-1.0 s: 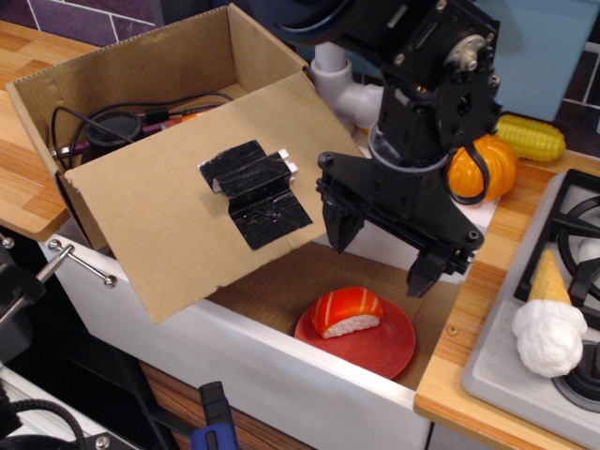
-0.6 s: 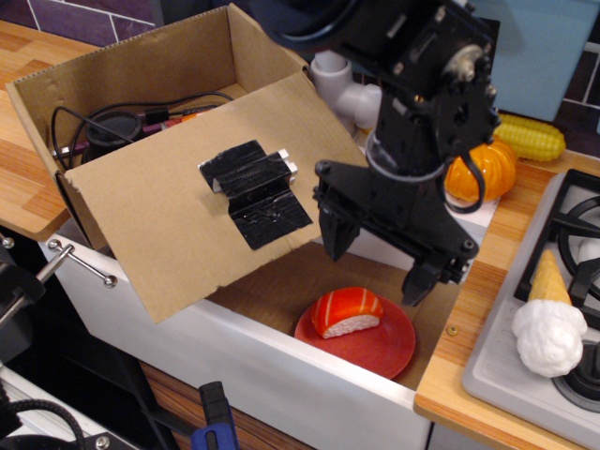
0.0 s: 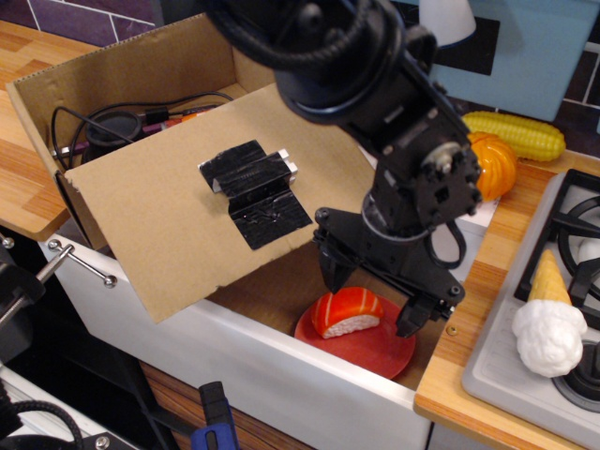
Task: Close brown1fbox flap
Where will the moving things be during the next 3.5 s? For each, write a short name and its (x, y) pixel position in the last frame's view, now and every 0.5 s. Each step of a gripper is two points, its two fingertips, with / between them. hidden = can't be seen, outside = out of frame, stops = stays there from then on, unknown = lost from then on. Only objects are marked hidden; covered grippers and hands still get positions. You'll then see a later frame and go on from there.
brown cardboard box flap: (227, 191) (227, 191) (227, 184) (226, 168) (214, 143) (186, 105) (163, 66) (152, 66)
black robot gripper: (333, 292)/(402, 336) (322, 286)/(384, 331) (315, 268)/(371, 318) (316, 234)/(366, 292) (310, 179)/(352, 248) (275, 94)/(309, 174) (171, 9)/(199, 91) (86, 8)/(111, 83)

